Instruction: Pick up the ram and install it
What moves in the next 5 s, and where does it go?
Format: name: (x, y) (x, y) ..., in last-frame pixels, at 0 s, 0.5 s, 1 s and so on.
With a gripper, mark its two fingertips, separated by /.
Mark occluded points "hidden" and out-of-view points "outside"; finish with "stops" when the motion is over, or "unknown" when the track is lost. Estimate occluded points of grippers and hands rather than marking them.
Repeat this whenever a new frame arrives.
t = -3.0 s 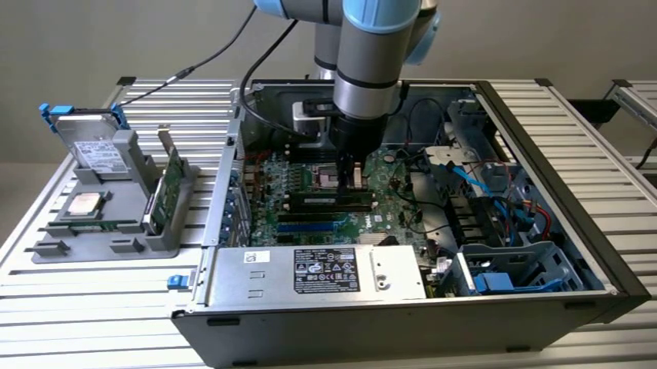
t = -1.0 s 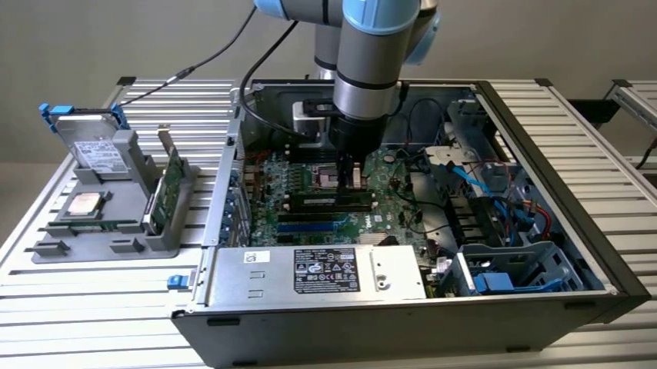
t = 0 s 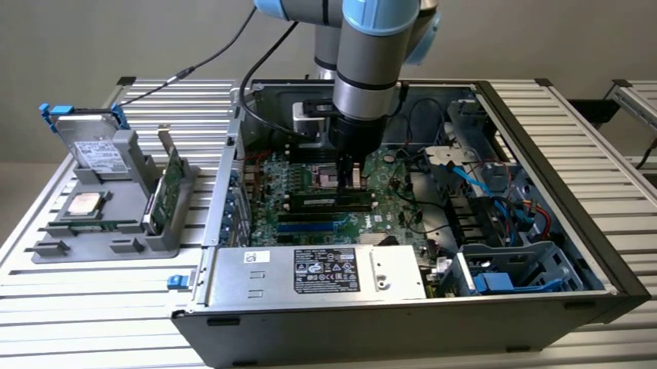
gripper: (342, 199)/(343, 201) (342, 199)/(342, 201) (341, 200)/(341, 201) (340, 200)/(340, 202) (339, 196)/(341, 205) (339, 187)/(342, 204) (339, 179)/(342, 197) (339, 179)/(342, 196) (340, 185)/(341, 191) stops

